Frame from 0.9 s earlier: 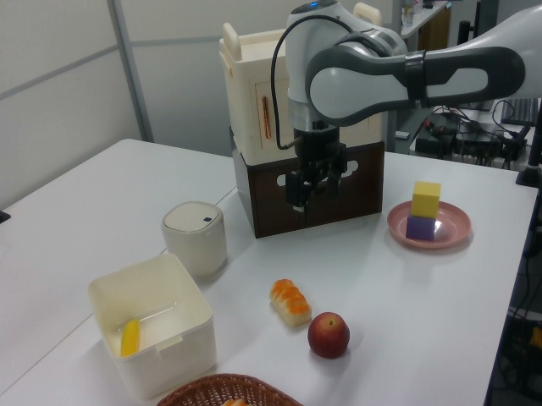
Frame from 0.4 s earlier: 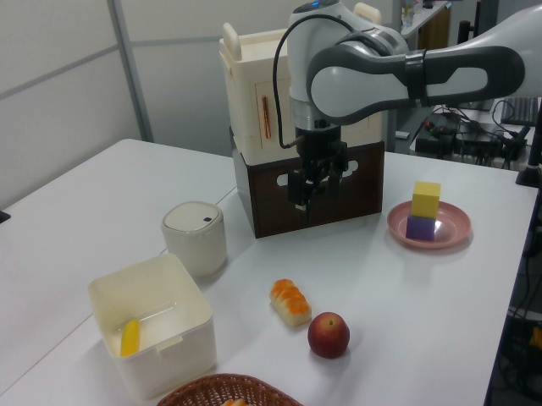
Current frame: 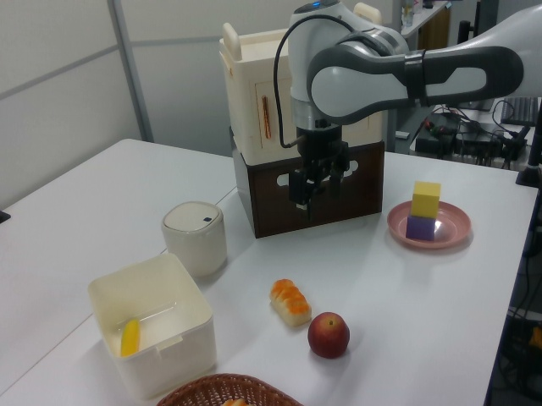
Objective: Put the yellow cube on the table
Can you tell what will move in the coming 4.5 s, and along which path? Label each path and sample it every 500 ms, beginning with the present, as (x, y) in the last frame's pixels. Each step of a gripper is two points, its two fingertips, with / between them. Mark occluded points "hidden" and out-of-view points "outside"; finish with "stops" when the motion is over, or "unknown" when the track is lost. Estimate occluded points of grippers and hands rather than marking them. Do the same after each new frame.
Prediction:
yellow cube: (426, 200) (426, 200) (426, 200) (426, 200) (426, 200) (426, 200) (425, 198) (412, 188) (360, 204) (323, 251)
gripper: (333, 196)/(306, 218) (359, 170)/(338, 190) (413, 146)/(391, 163) (453, 145)/(427, 158) (447, 160)/(429, 175) (437, 176)/(433, 193) (432, 193)/(429, 208) (422, 183)/(420, 194) (368, 197)/(362, 209) (328, 232)/(317, 249)

